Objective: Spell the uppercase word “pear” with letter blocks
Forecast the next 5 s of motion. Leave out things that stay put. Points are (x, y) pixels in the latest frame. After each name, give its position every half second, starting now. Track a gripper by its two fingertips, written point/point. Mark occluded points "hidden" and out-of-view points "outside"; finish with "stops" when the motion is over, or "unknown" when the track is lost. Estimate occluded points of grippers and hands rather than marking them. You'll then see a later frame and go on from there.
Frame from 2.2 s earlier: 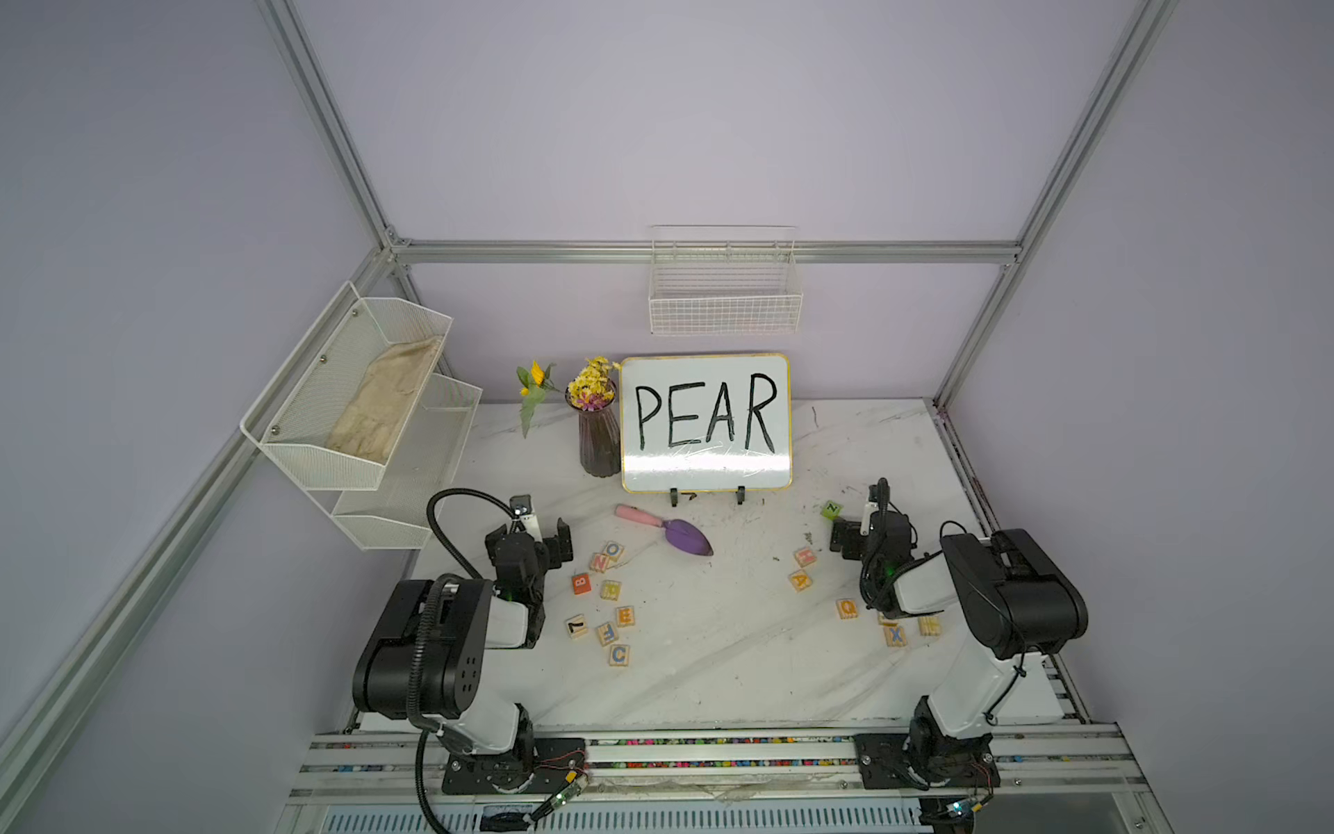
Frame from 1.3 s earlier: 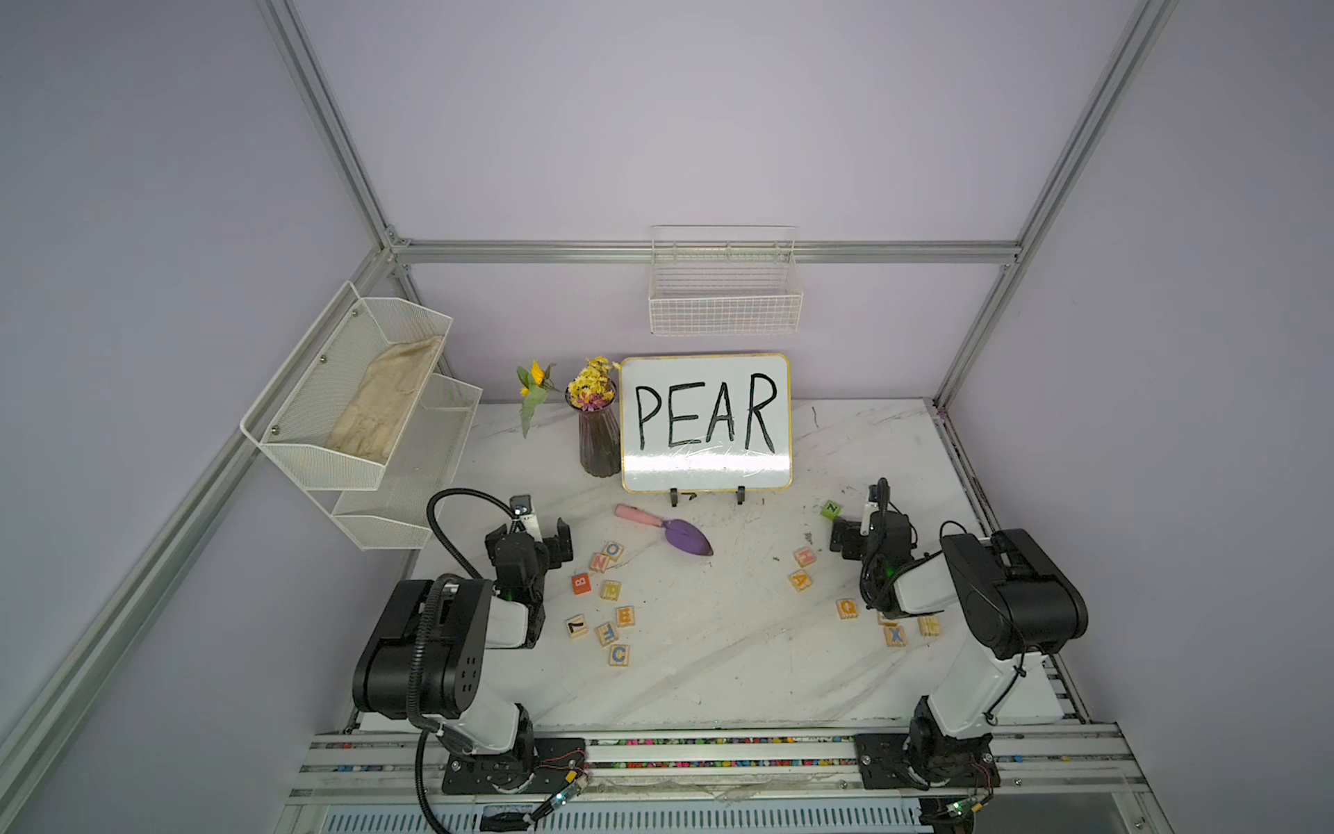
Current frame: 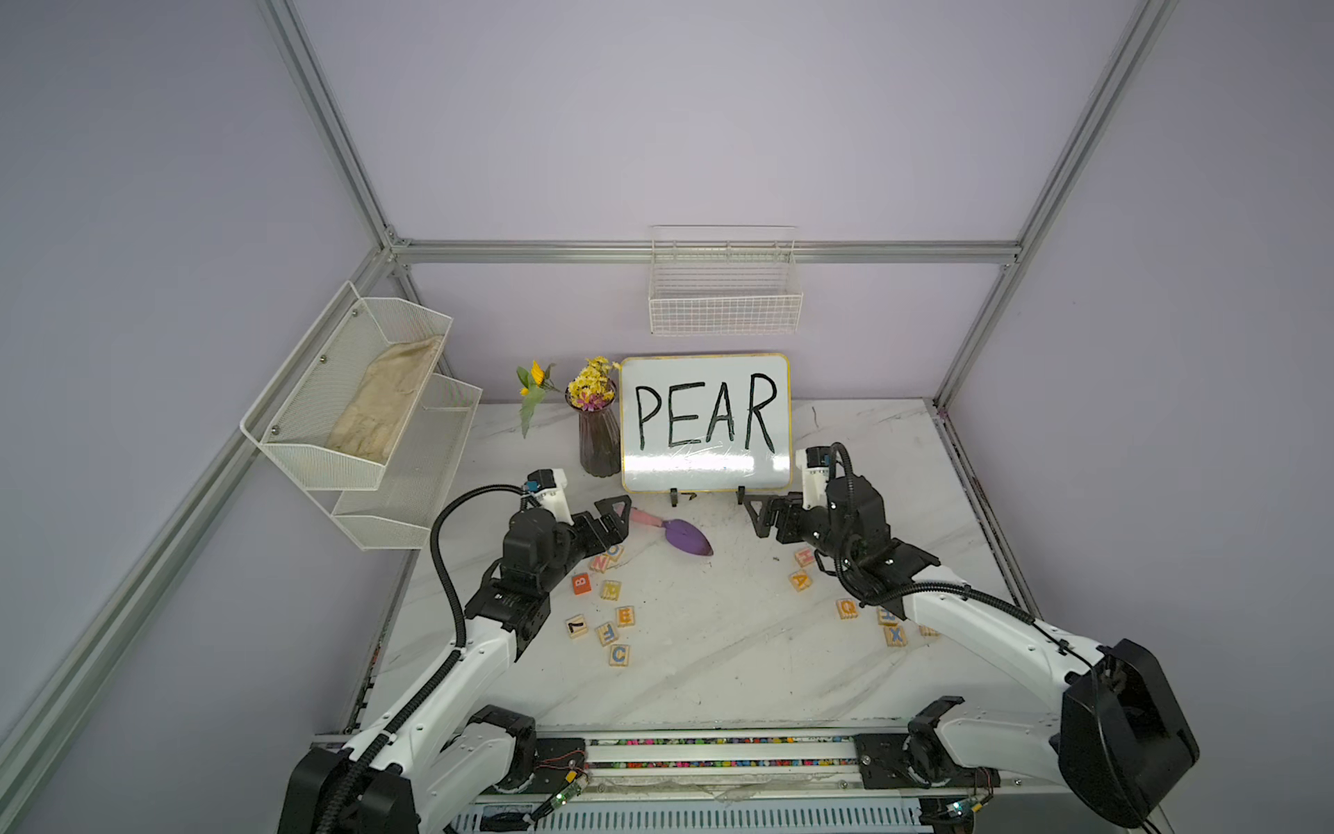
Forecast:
robot's left gripper: (589, 514)/(628, 499) (629, 540)/(664, 520) (587, 572)/(632, 541) (552, 608)/(597, 568) (567, 610)/(606, 565) (551, 584)/(599, 552) (510, 554)/(561, 521) (521, 588)/(561, 551) (522, 594)/(559, 556) (508, 607)/(547, 566) (503, 616)/(542, 574)
robot's right gripper: (747, 497)/(788, 494) (714, 520)/(751, 520) (721, 510)/(765, 514) (715, 508)/(761, 504) (723, 516)/(770, 512) (717, 504)/(764, 501) (629, 550)/(674, 541) (600, 573)/(644, 564) (602, 582)/(638, 577) (595, 583)/(626, 580) (599, 587)/(623, 584)

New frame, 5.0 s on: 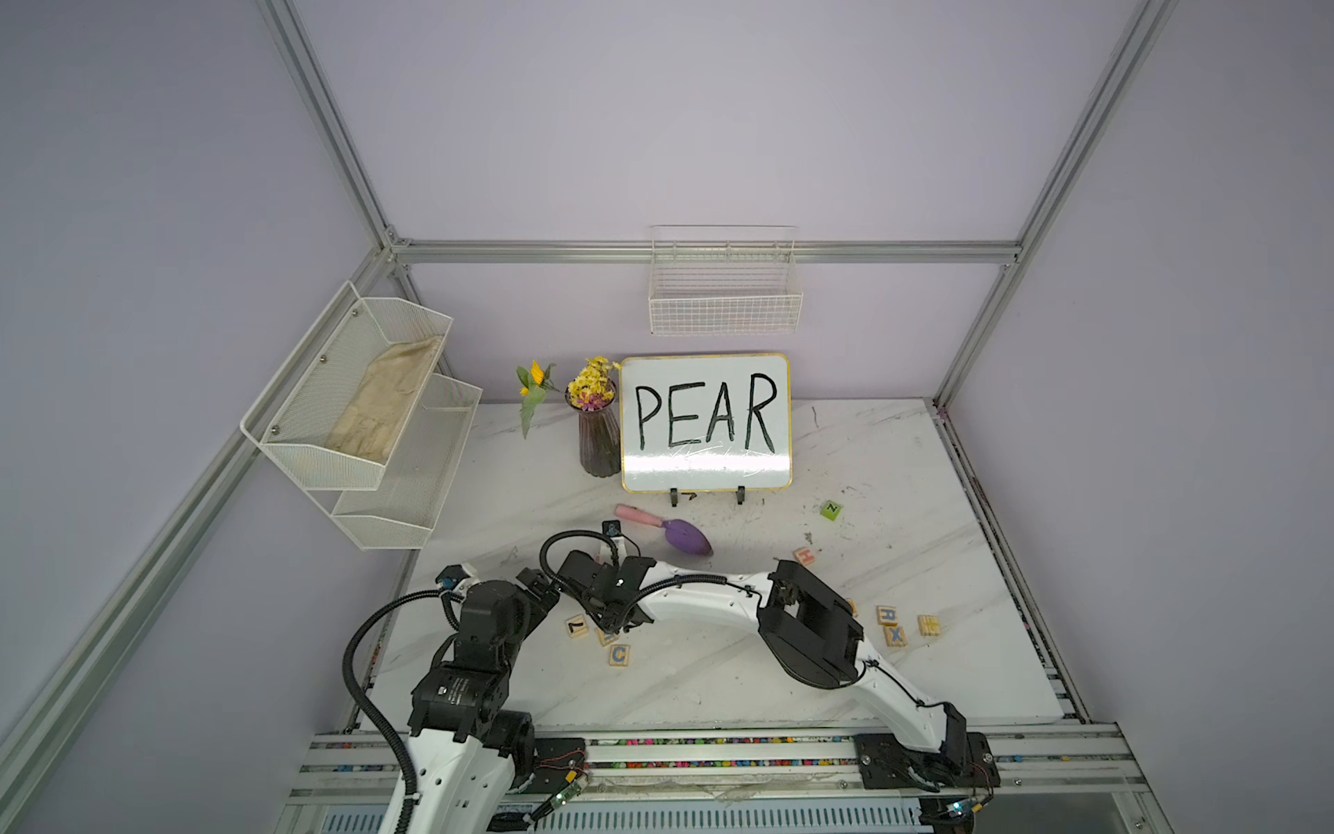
robot's left gripper: (503, 616)/(542, 574) (502, 617)/(542, 575) (502, 619)/(542, 577) (505, 610)/(545, 569) (519, 595)/(562, 561) (539, 583)/(581, 554) (576, 591)/(612, 569) stops
robot's right gripper: (599, 587)/(623, 584) (606, 588)/(624, 585) (608, 589)/(624, 585) (626, 582)/(639, 570) (664, 568)/(671, 554) (679, 603)/(684, 587) (666, 597)/(670, 582) (660, 608)/(663, 592) (659, 614)/(662, 598) stops

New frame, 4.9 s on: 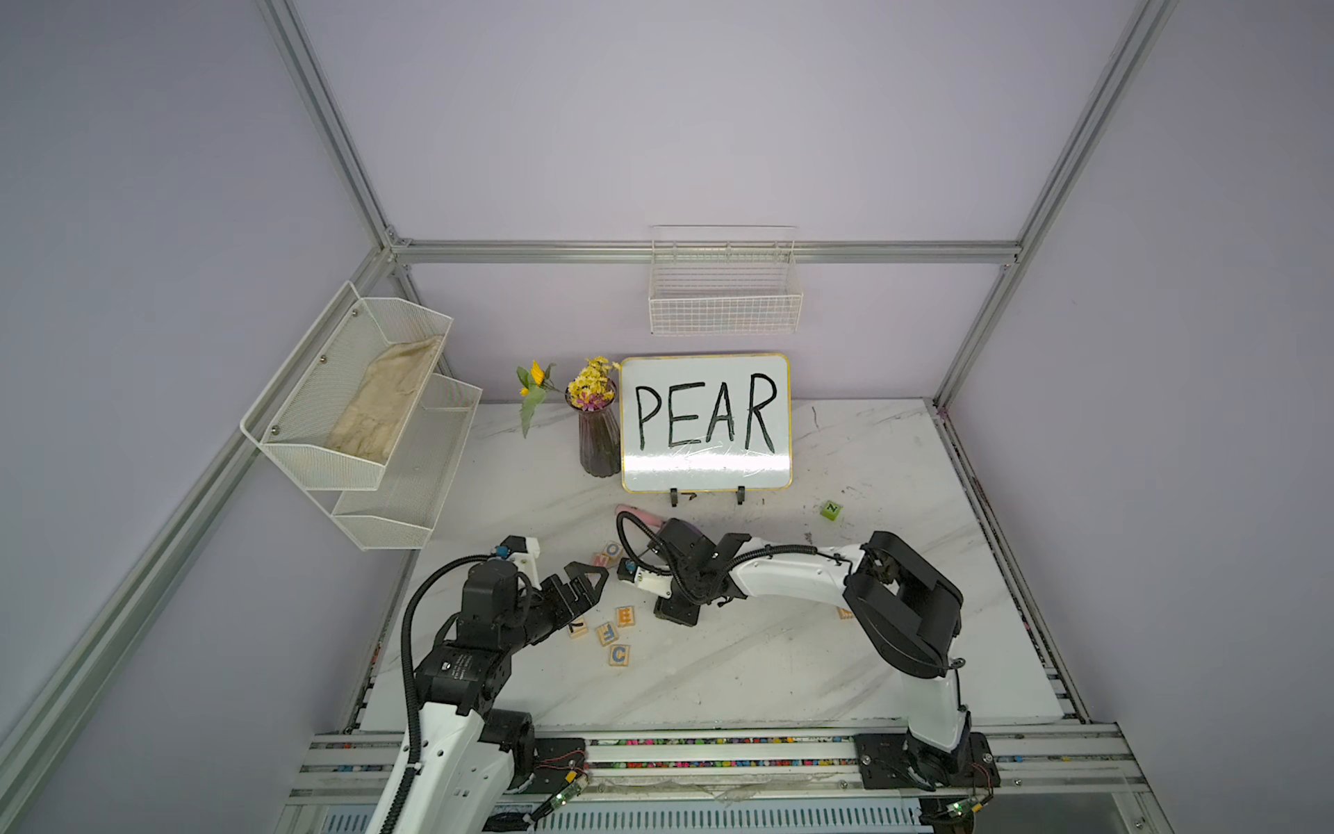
robot's left gripper: (571, 600)/(606, 573) (569, 599)/(606, 572) (554, 572)/(592, 545) (534, 580)/(573, 549) (523, 602)/(566, 569) (523, 614)/(566, 580) (520, 622)/(564, 587) (517, 626)/(561, 590) (515, 628)/(560, 592) (520, 624)/(564, 590) (563, 583)/(601, 560)
robot's right gripper: (657, 618)/(662, 595) (647, 580)/(663, 552) (610, 566)/(637, 553) (609, 591)/(633, 583) (607, 600)/(630, 594) (608, 611)/(631, 604) (606, 619)/(627, 613) (607, 620)/(625, 616) (606, 622)/(626, 617) (620, 611)/(636, 607) (642, 590)/(658, 587)

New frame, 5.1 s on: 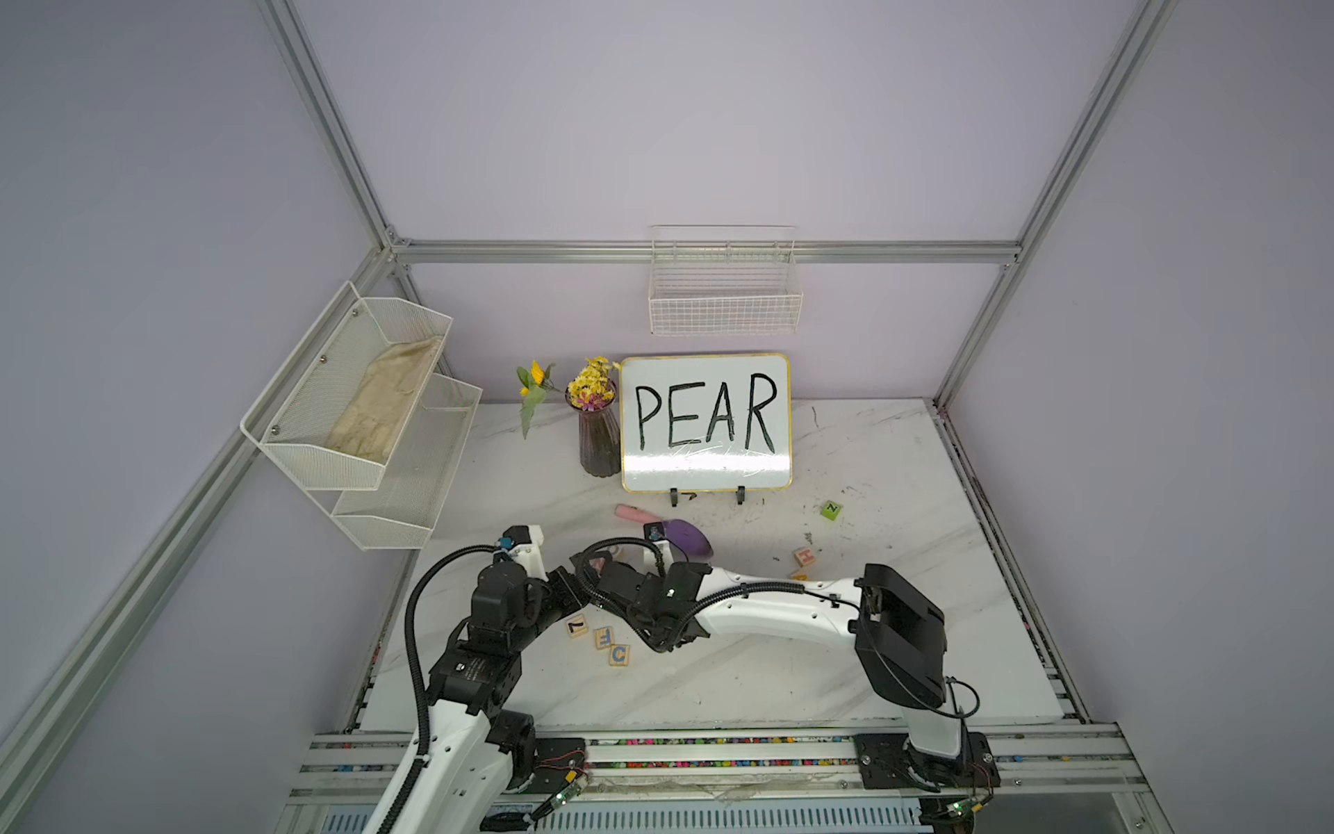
robot's left gripper: (574, 577)/(610, 556) (611, 577)/(644, 565) (618, 582)/(653, 572) (615, 584)/(651, 574) (612, 583)/(648, 572) (610, 583)/(647, 572) (610, 583)/(646, 573) (610, 583)/(647, 572) (610, 580)/(648, 569) (670, 534)/(707, 537) (714, 535)/(747, 543)
robot's right gripper: (652, 589)/(669, 586) (698, 588)/(714, 588) (689, 600)/(705, 600) (682, 601)/(697, 602) (679, 599)/(695, 601) (679, 600)/(694, 602) (679, 601)/(698, 602) (679, 598)/(701, 598) (712, 555)/(736, 559) (779, 544)/(801, 556) (794, 569)/(814, 582)

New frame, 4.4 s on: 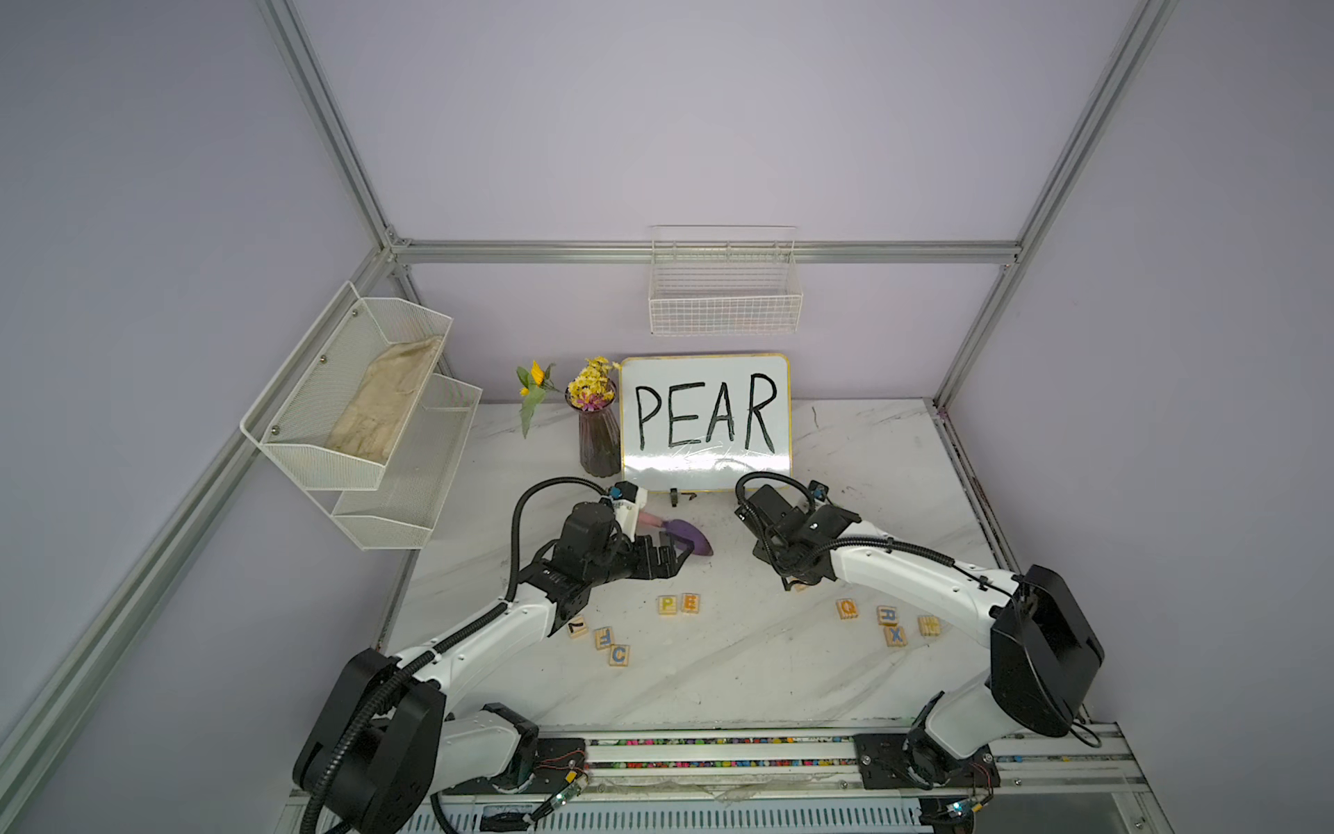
robot's left gripper: (653, 546)/(692, 546) (707, 534)/(740, 541) (720, 535)/(752, 545) (720, 535)/(752, 546) (720, 535)/(752, 546) (714, 531)/(748, 542) (672, 539)/(712, 553) (627, 582)/(671, 590) stops
robot's right gripper: (773, 543)/(795, 553) (788, 563)/(809, 575) (798, 570)/(818, 585) (793, 573)/(812, 587) (796, 577)/(811, 589) (785, 551)/(800, 559) (732, 572)/(748, 574) (715, 599)/(731, 599) (706, 602)/(722, 602) stops

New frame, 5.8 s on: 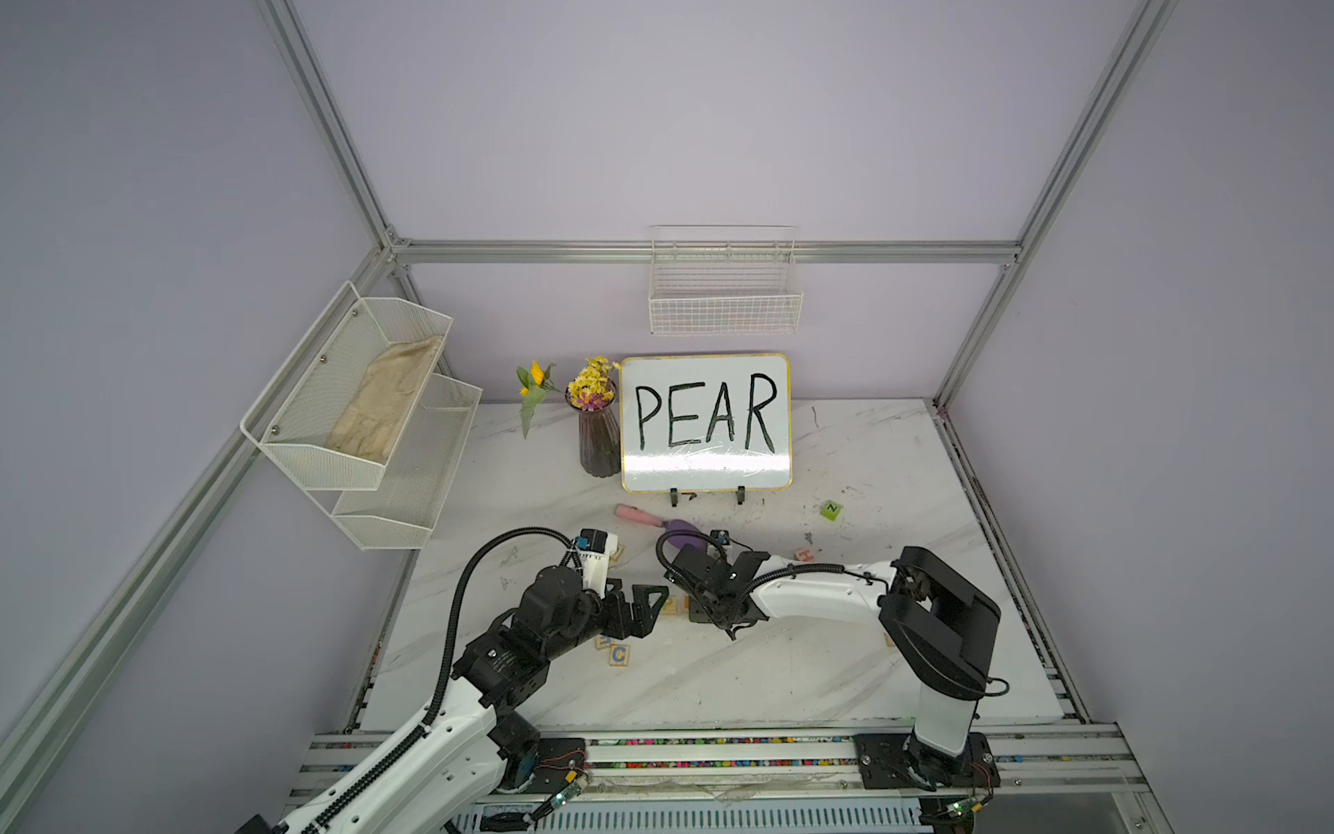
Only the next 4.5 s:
robot's left gripper: (623, 583)/(667, 590) (623, 583)/(667, 591) (624, 583)/(668, 590) (629, 584)/(673, 591) (674, 550)/(716, 560) (736, 537)/(774, 558) (753, 546)/(789, 572) stops
robot's right gripper: (702, 606)/(719, 606) (700, 607)/(721, 607) (700, 607)/(722, 607) (695, 575)/(723, 575) (781, 522)/(811, 532) (851, 548)/(878, 567) (876, 576)/(898, 601) (874, 590)/(895, 615) stops

